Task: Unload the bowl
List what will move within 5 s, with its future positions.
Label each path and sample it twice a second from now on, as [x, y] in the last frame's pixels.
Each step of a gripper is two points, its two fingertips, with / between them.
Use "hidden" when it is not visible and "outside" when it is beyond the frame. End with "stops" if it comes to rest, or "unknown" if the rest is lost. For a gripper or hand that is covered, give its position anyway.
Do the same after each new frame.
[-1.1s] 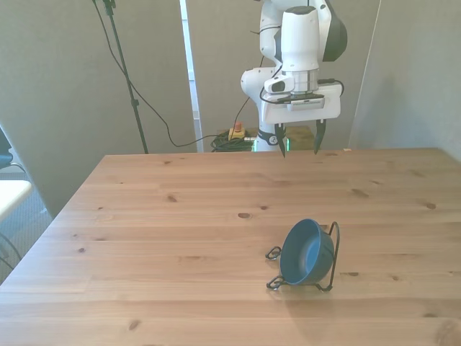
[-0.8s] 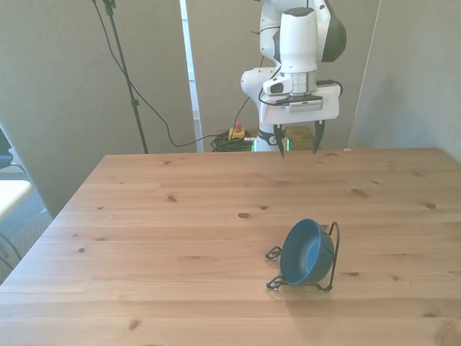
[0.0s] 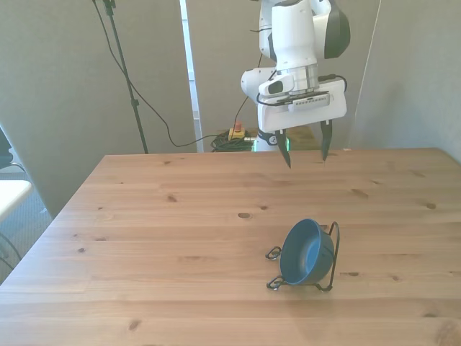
blue bowl: [307, 252] [307, 252] [307, 252] [307, 252] [307, 252] [307, 252] [307, 252] [307, 252] [307, 253] [299, 246] [291, 221]
gripper: [291, 165]/[323, 158] [290, 188]/[325, 176] [271, 206]/[308, 192] [279, 212]/[315, 196] [293, 229]/[328, 210] [298, 236]/[330, 214] [299, 239]/[330, 217] [305, 236]/[325, 220] [311, 231]/[316, 226] [314, 224]/[314, 224] [308, 201]/[308, 201]

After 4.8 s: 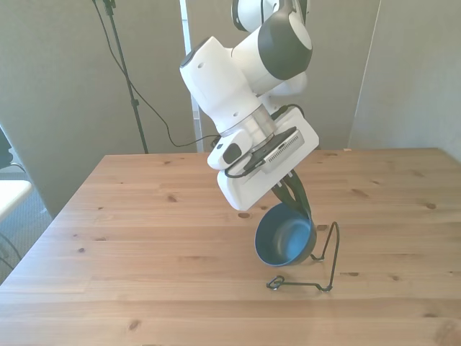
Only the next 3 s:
blue bowl: [285, 234] [299, 202] [308, 200] [304, 200] stops
gripper: [306, 213]/[306, 213] [318, 184]/[318, 184] [321, 190]/[321, 190] [312, 193]/[312, 193] [309, 195]/[313, 191] [306, 192]/[318, 184] [309, 169]/[336, 158]

